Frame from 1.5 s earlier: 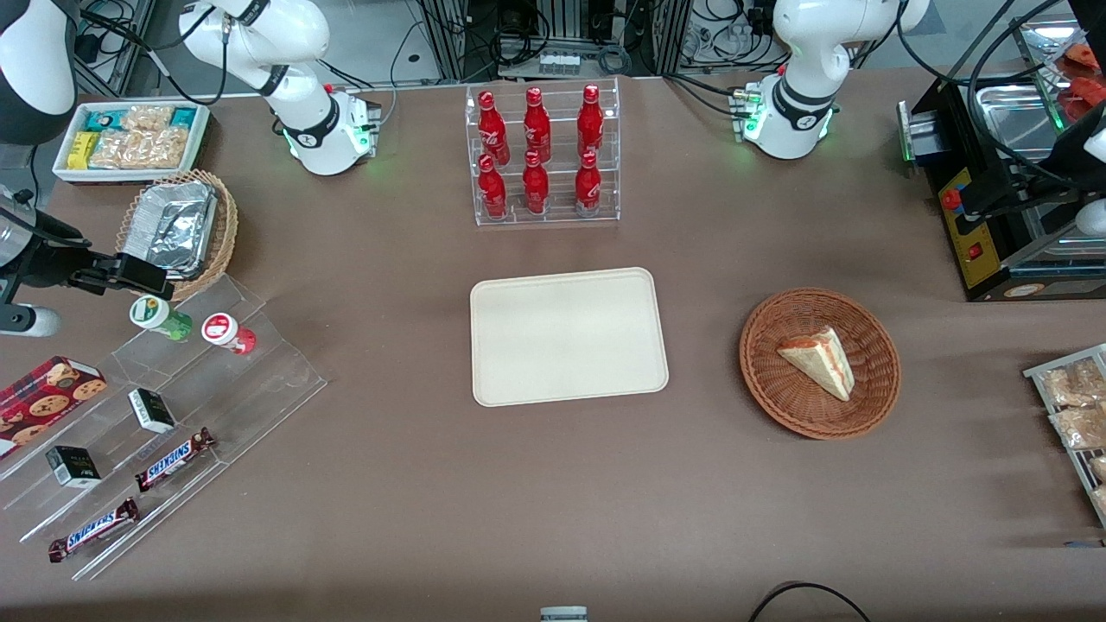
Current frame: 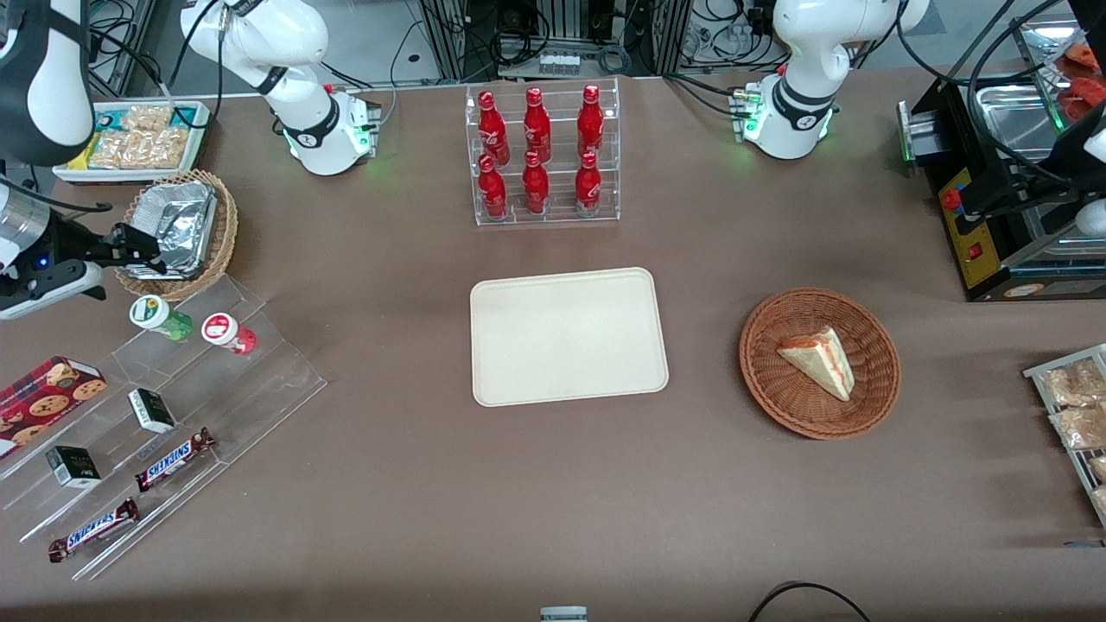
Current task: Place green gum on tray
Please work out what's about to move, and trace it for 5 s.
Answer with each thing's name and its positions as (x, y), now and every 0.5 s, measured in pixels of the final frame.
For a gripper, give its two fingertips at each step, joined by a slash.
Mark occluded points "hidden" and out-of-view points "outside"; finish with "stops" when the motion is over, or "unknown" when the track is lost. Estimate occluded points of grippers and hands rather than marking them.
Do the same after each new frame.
green gum bottle with white lid: (161, 318) (161, 318) (161, 318) (161, 318) (161, 318) (161, 318) (168, 316) (229, 301) (290, 285) hidden hidden
gripper: (107, 293)/(163, 270) (103, 317)/(155, 288) (113, 327)/(164, 298) (124, 333)/(173, 304) (127, 336)/(174, 306) (130, 333)/(175, 305) (145, 328)/(173, 310) (154, 314)/(184, 295) (254, 290)/(289, 276) (362, 286)/(397, 278) (481, 305)/(514, 302)

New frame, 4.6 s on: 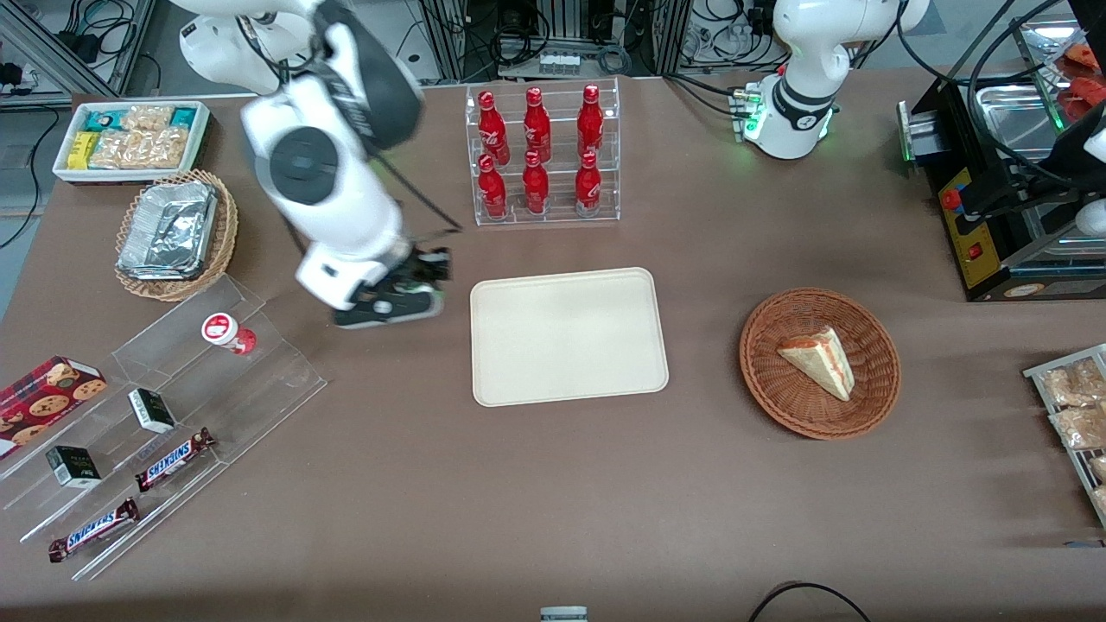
gripper: (399, 291)/(433, 285) (503, 307)/(536, 305) (540, 318)/(570, 315) (549, 326)/(577, 322) (550, 330)/(577, 326) (542, 331)/(586, 325) (509, 329)/(558, 326) (431, 307)/(485, 302) (300, 267)/(361, 264) (169, 256)/(234, 259) (122, 277)/(187, 281)

